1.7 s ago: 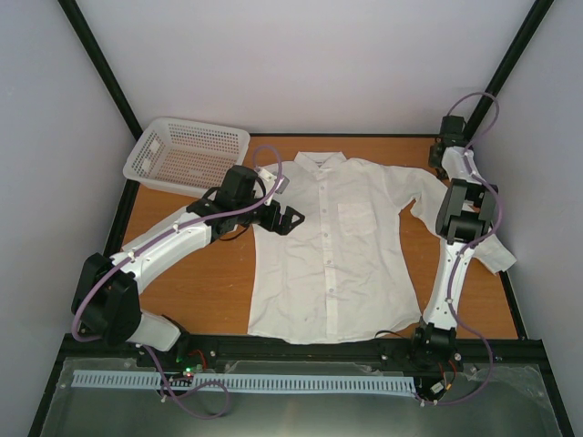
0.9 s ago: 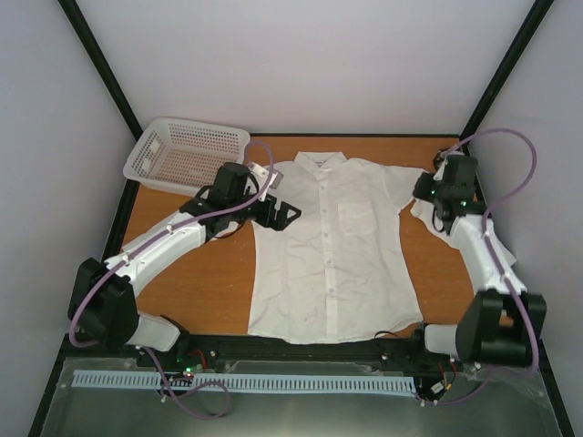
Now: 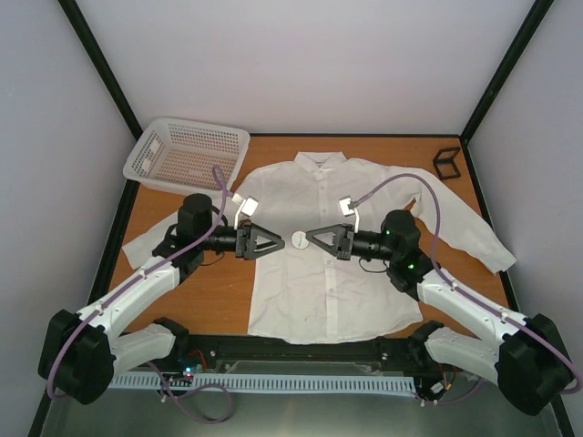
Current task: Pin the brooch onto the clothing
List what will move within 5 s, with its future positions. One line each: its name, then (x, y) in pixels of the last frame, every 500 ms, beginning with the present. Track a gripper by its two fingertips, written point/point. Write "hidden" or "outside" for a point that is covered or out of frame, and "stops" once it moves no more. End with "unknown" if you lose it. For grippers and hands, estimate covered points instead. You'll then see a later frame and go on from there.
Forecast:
round brooch: (300, 239) (292, 244) (290, 242) (287, 233) (285, 228) (282, 227) (278, 225) (272, 209) (265, 176) hidden hidden
robot's left gripper: (281, 239)/(284, 245) (286, 245)/(286, 248) (287, 246)/(287, 247) (283, 232)/(283, 232) (281, 230)/(281, 231) (280, 229)/(280, 229) (276, 230)/(276, 231) (268, 215)/(269, 216) (259, 174)/(260, 174) (264, 170)/(265, 171) (264, 171)/(266, 172)
robot's right gripper: (307, 235)/(307, 235) (298, 238)/(298, 238) (297, 239)/(297, 239) (290, 238)/(293, 235) (286, 233)/(288, 232) (283, 230)/(286, 229) (278, 230)/(279, 230) (302, 225)/(319, 219) (291, 197)/(314, 188) (292, 195)/(307, 187) (294, 200)/(308, 191)

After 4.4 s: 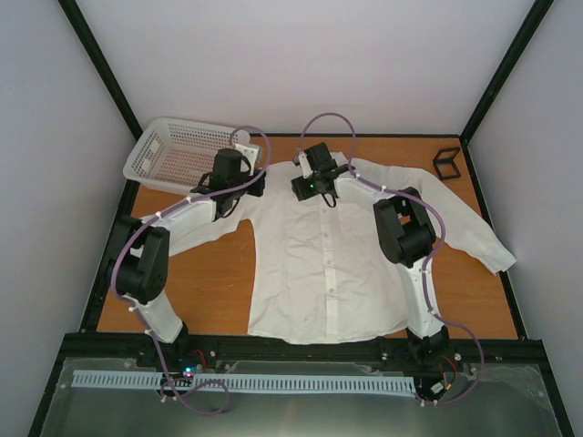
robot's left gripper: (263, 172)/(264, 173) (264, 171)/(265, 172) (267, 179)/(268, 179) (268, 183)/(269, 184) (264, 179)/(265, 179) (262, 175)/(263, 175) (264, 184)/(265, 185) (272, 180)/(274, 181) (276, 184)/(277, 184) (279, 186)/(280, 186) (282, 186)/(283, 186)
robot's right gripper: (293, 190)/(308, 183) (293, 200)/(307, 191) (298, 196)/(302, 193) (297, 195)/(297, 195) (294, 191)/(309, 182) (296, 194)/(305, 189) (299, 191)/(299, 191) (300, 193)/(300, 193) (297, 190)/(298, 190) stops

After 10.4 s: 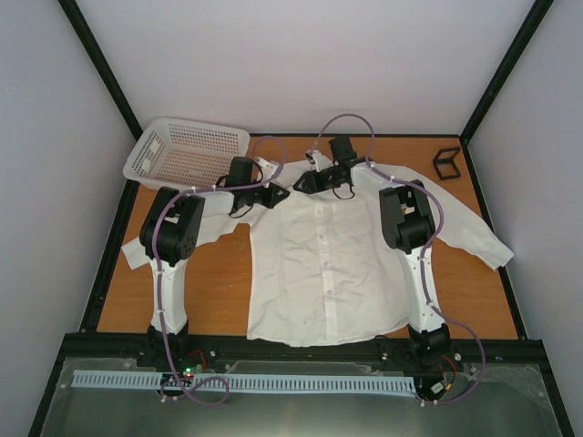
robot's right gripper: (292, 189)/(300, 187) (297, 190)/(307, 189) (303, 188)/(318, 186) (300, 196)/(310, 195) (296, 197)/(304, 196) (296, 193)/(306, 194) (295, 193)/(303, 194) (294, 192)/(302, 193) stops

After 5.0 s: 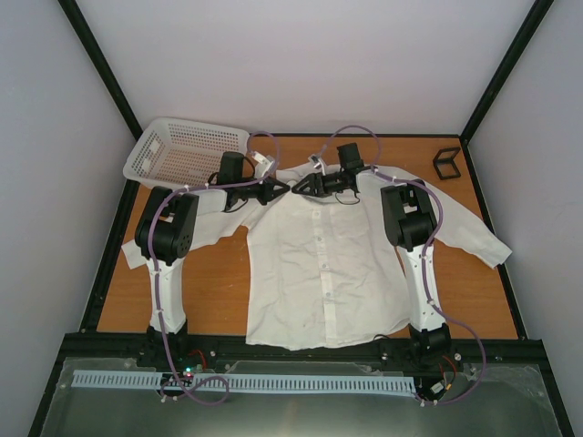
robot's right gripper: (291, 191)/(297, 192) (291, 190)/(297, 191) (294, 197)/(301, 198) (295, 195)/(303, 197) (294, 189)/(301, 191) (293, 190)/(300, 192) (292, 190)/(299, 193) (291, 190)/(298, 193) (289, 189)/(298, 193) (294, 191)/(304, 194) (300, 196)/(311, 198)

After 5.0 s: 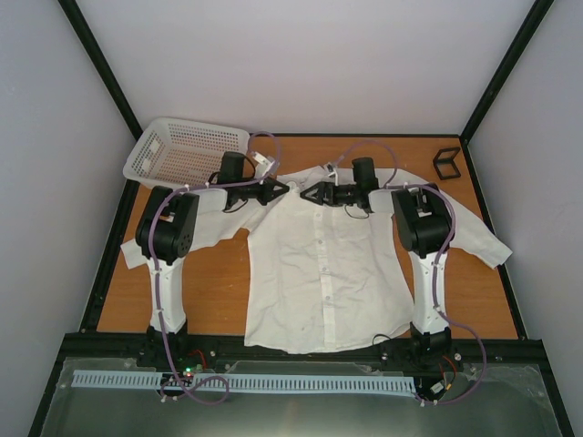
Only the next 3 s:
white button-up shirt: (326, 246) (332, 244) (332, 243) (332, 242) (328, 239) (324, 236) (321, 234)
robot's left gripper: (287, 188)/(288, 189) (289, 189)/(296, 195) (282, 174)/(290, 176) (274, 178)/(279, 178) (261, 175)/(271, 174) (277, 169)/(291, 175) (195, 163)/(225, 193)
robot's right gripper: (301, 195)/(312, 198) (323, 181)/(344, 184) (335, 186)/(358, 187) (346, 184)/(366, 185) (345, 179)/(371, 179) (353, 205)/(383, 203) (424, 219)/(462, 213)

